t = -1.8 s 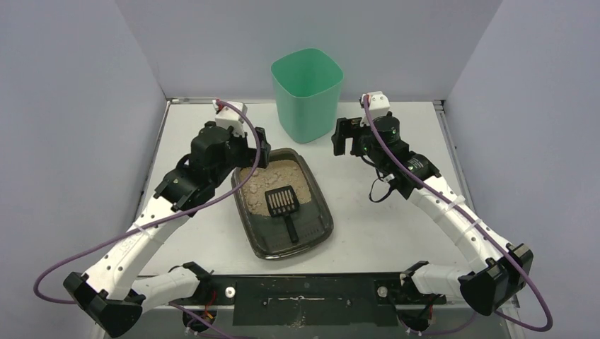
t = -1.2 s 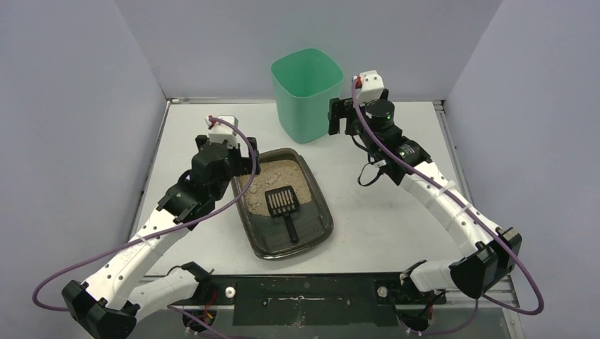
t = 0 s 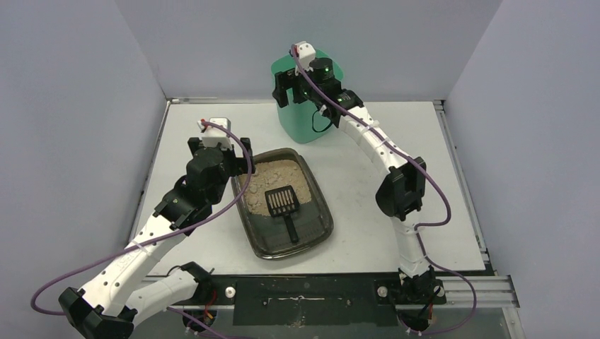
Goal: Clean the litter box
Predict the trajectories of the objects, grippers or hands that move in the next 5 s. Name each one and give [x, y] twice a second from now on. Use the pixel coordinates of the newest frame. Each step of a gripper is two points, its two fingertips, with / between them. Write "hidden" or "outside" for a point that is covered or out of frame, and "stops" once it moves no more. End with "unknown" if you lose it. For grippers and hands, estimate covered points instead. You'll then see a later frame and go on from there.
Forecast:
green plastic bin: [307, 95] [307, 95] [307, 95] [319, 103] [330, 111] [353, 125] [371, 146] [378, 152] [382, 154] [386, 155] [387, 154]
robot's right gripper: [274, 96]/[298, 84] [277, 98]/[298, 89] [282, 100]/[296, 93] [290, 105]/[293, 104] [299, 112]/[301, 110] [322, 123]/[324, 122] [340, 146]/[342, 145] [347, 151]/[350, 150] [348, 155]/[365, 148] [333, 143]/[354, 133] [295, 188]/[314, 174]

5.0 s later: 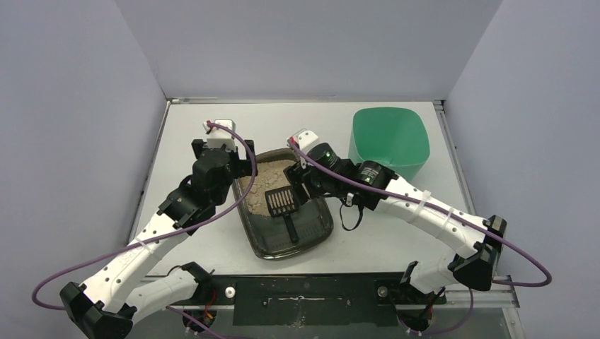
black slotted scoop: [284, 209] [284, 209] [284, 209] [284, 209] [283, 207] [281, 203] [278, 191] [288, 195] [297, 199] [301, 204] [301, 202]
robot's left gripper: [219, 151]/[252, 152] [210, 155]/[244, 154] [200, 161]/[234, 157] [198, 161]/[232, 157] [198, 161]/[233, 157] [201, 161]/[235, 158] [214, 162]/[247, 163] [239, 173]/[267, 178] [270, 191]/[285, 198] [281, 191]/[289, 195] [286, 193]/[286, 193]
robot's right gripper: [294, 190]/[314, 176] [286, 219]/[305, 208] [279, 223]/[298, 216] [281, 226]/[295, 220] [284, 223]/[290, 220] [285, 216]/[292, 212] [291, 204]/[297, 199] [308, 209]/[311, 201] [316, 209]/[318, 201] [321, 213]/[323, 205] [321, 211]/[323, 202]

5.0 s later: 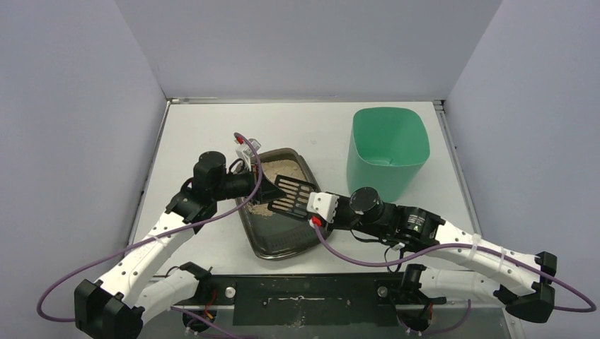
black slotted scoop: [301, 201] [301, 200] [292, 191] [288, 180] [289, 172] [290, 172] [290, 174] [290, 175] [296, 174] [307, 178] [310, 185]
robot's left gripper: [286, 193]/[286, 193] [284, 192]/[285, 193] [272, 186]/[273, 186] [268, 171]/[268, 172] [271, 165]/[271, 165] [271, 165]/[272, 165] [272, 167]/[272, 167] [272, 168]/[272, 168] [266, 164]/[275, 169] [241, 159]/[264, 158] [230, 164]/[257, 162]
robot's right gripper: [321, 211]/[323, 202] [320, 213]/[323, 198] [315, 200]/[335, 169] [317, 173]/[344, 154] [318, 182]/[335, 163] [316, 191]/[325, 173] [318, 187]/[323, 178] [321, 183]/[322, 181] [322, 181]/[324, 179] [330, 184]/[334, 182] [330, 189]/[334, 187]

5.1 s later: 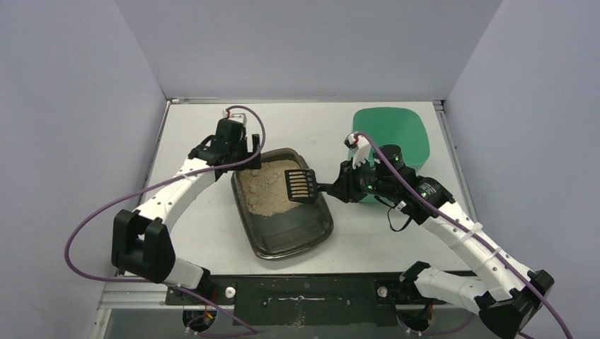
dark litter tray with sand: [282, 203] [282, 203] [285, 200] [292, 206] [296, 209] [298, 210] [297, 210] [294, 211] [296, 212] [295, 213] [291, 215]
black slotted scoop: [308, 186] [303, 194] [301, 198] [306, 200] [308, 204] [309, 210] [306, 210] [301, 206] [290, 201] [286, 201] [294, 209]
beige litter clumps: [264, 180] [264, 180] [264, 179] [268, 187] [269, 192] [270, 193] [269, 193] [267, 194] [269, 196] [267, 197] [278, 205]
robot's left gripper: [231, 164]/[257, 163] [232, 164]/[252, 165] [237, 168]/[246, 169] [238, 179]/[243, 180] [237, 190]/[251, 194] [241, 191]/[249, 193] [242, 190]/[247, 192] [236, 186]/[242, 188] [238, 184]/[243, 186] [235, 183]/[240, 186] [235, 191]/[240, 193]
robot's right gripper: [329, 190]/[332, 188] [322, 196]/[325, 194] [318, 200]/[321, 199] [319, 198]/[323, 198] [319, 206]/[324, 206] [321, 213]/[325, 214] [318, 214]/[323, 215] [313, 208]/[317, 209] [301, 205]/[304, 207] [294, 206]/[297, 207] [310, 213]/[312, 214]

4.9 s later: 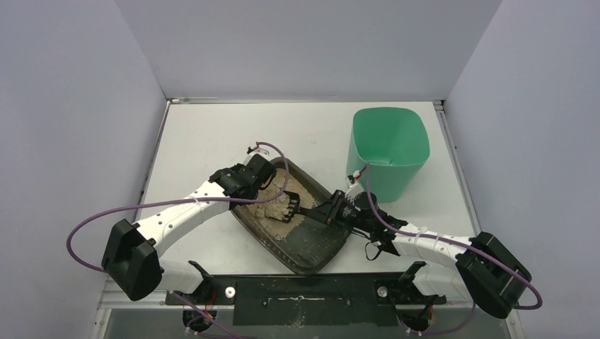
black slotted scoop: [293, 209] [301, 211] [302, 201] [301, 199] [300, 197] [299, 195] [300, 195] [298, 195] [299, 192] stops
beige litter clumps: [277, 205] [286, 204] [288, 194] [288, 192] [288, 190] [289, 188] [291, 188] [291, 189] [291, 186] [291, 184] [290, 181]
robot's left gripper: [235, 191]/[240, 193] [236, 193]/[242, 195] [235, 191]/[245, 193] [238, 173]/[260, 176] [242, 157]/[270, 160] [243, 153]/[273, 157] [241, 153]/[271, 156] [240, 155]/[270, 159] stops
robot's right gripper: [308, 212]/[311, 214] [317, 215]/[319, 217] [321, 208]/[323, 209] [324, 206]/[325, 208] [325, 205]/[326, 206] [324, 203]/[325, 205] [324, 204]/[324, 206] [323, 204]/[323, 206] [323, 201]/[323, 203] stops

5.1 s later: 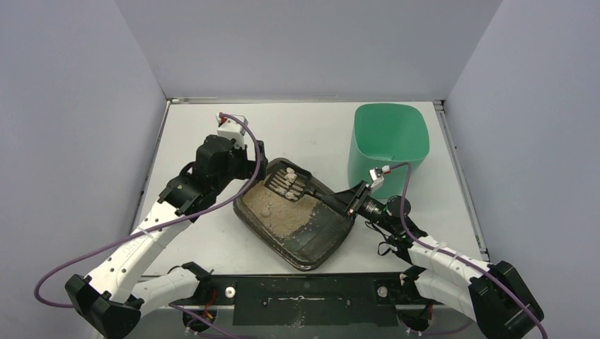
black slotted scoop: [299, 187] [301, 180] [318, 145] [362, 115] [395, 127] [401, 133] [401, 125] [397, 122] [391, 124] [363, 149] [336, 173]
beige litter clumps: [290, 181] [290, 175] [310, 140] [355, 109] [392, 122] [396, 130] [394, 125] hidden hidden hidden hidden
robot's left gripper: [236, 156]/[266, 160] [222, 156]/[254, 158] [219, 160]/[251, 162] [214, 161]/[246, 161] [214, 161]/[246, 162] [214, 161]/[246, 162] [214, 161]/[247, 162] [214, 161]/[247, 162] [216, 162]/[248, 163] [223, 167]/[254, 169] [231, 177]/[259, 180]
robot's right gripper: [322, 197]/[323, 198] [324, 190]/[324, 192] [339, 161]/[339, 163] [377, 140]/[377, 143] [400, 149]/[402, 152] [403, 153]/[408, 155] [403, 146]/[410, 145] [403, 144]/[409, 140] [402, 134]/[408, 130] [367, 131]/[372, 128] [338, 161]/[342, 158]

